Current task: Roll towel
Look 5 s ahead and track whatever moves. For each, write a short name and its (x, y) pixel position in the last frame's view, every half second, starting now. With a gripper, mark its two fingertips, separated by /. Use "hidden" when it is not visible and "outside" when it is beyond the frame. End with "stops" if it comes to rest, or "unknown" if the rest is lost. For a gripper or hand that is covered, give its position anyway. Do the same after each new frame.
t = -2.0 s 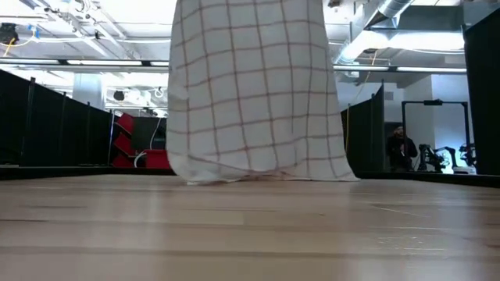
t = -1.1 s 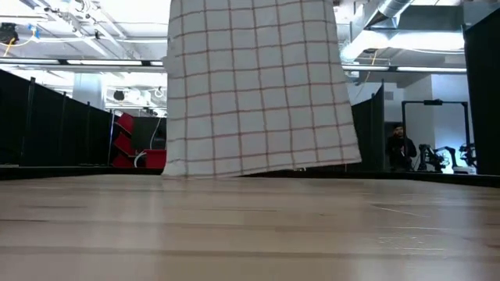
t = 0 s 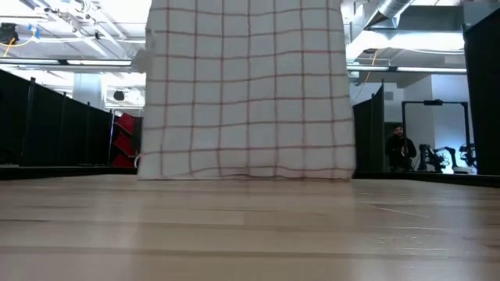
white towel with red checks: (247, 89) (267, 92) (256, 86) (245, 81) (248, 87) (243, 86) (242, 88) (247, 94) (248, 98) stops

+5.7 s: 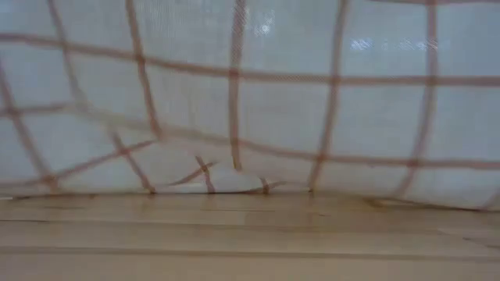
white towel with red checks: (250, 100) (250, 104) (249, 107) (266, 110) (263, 124) (254, 141) (253, 153) (259, 159) (262, 175) (264, 181) (264, 181)
robot's left gripper: outside outside outside (123, 6)/(123, 6) (142, 50)/(142, 50) (140, 92)/(140, 92) (149, 109)/(149, 109) (157, 117)/(157, 117) (152, 118)/(156, 115) (154, 115)/(158, 110) (154, 115)/(158, 111)
robot's right gripper: outside outside outside (410, 13)/(410, 13) (380, 55)/(380, 55) (352, 90)/(352, 90) (348, 103)/(348, 103) (355, 114)/(355, 114) (346, 111)/(352, 113) (343, 124)/(349, 126) (337, 143)/(344, 145)

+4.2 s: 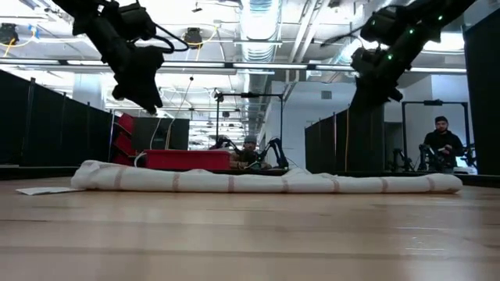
white towel with red checks: (264, 181) (264, 181) (264, 181) (264, 181) (264, 181) (264, 181) (264, 181) (266, 181) (278, 181) (289, 180) (301, 177)
robot's right gripper: (351, 111)/(357, 115) (344, 138)/(351, 140) (332, 150)/(340, 153) (334, 164)/(342, 166) (335, 167)/(343, 170) (334, 173)/(342, 176) (328, 170)/(334, 172) (337, 173)/(337, 173) (352, 159)/(352, 159) (358, 168)/(358, 168) (360, 152)/(362, 153)

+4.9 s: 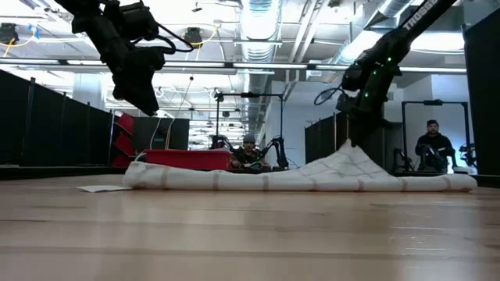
white towel with red checks: (302, 176) (299, 179) (297, 181) (297, 181) (296, 181) (295, 181) (293, 182) (289, 186) (280, 192) (271, 197) (270, 198)
robot's left gripper: (153, 115)/(157, 111) (152, 116)/(155, 112) (166, 126)/(167, 122) (177, 135)/(178, 132) (175, 137)/(175, 133) (175, 156)/(171, 155) (161, 189)/(154, 189) (111, 198)/(98, 201) (72, 193)/(51, 196) (77, 154)/(48, 153) (37, 120)/outside
robot's right gripper: (355, 146)/(356, 146) (367, 156)/(372, 159) (384, 150)/(385, 155) (399, 165)/(398, 168) (409, 178)/(407, 182) (410, 183)/(408, 186) (418, 188)/(413, 190) (457, 194)/(446, 198) outside outside outside

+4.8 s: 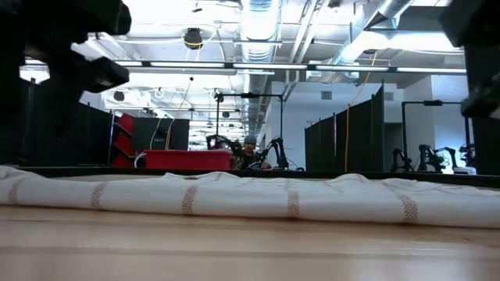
white towel with red checks: (270, 198) (270, 198) (270, 198) (270, 198) (270, 197) (272, 197) (275, 197) (277, 197) (273, 187) (282, 168) (290, 173)
robot's left gripper: (54, 135)/(12, 129) (55, 113)/(4, 116) (61, 150)/(19, 162) (57, 157)/(7, 162) (59, 185)/(15, 197) (68, 195)/(31, 209) (60, 201)/(59, 202) (54, 202)/(54, 202) (28, 182)/(28, 182) (83, 138)/(83, 138) (109, 168)/(109, 168)

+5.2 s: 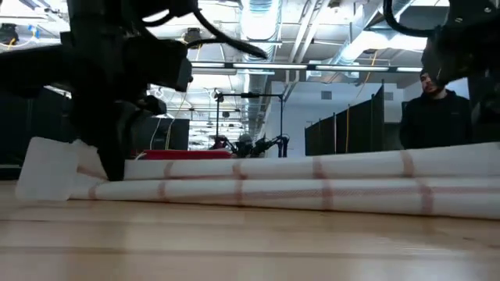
white towel with red checks: (293, 182) (301, 188) (309, 181) (309, 190) (309, 190) (309, 190) (309, 190) (309, 190) (309, 190) (311, 190) (317, 190)
robot's left gripper: (114, 177)/(114, 177) (131, 179)/(130, 180) (162, 130)/(156, 132) (164, 99)/(156, 98) (127, 121)/(111, 127) (134, 147)/(131, 150) (133, 155)/(139, 154) (118, 169)/(126, 167) (130, 169)/(135, 167) (138, 164)/(138, 164) (149, 168)/(149, 168)
robot's right gripper: outside outside outside outside/(487, 103) outside outside stops

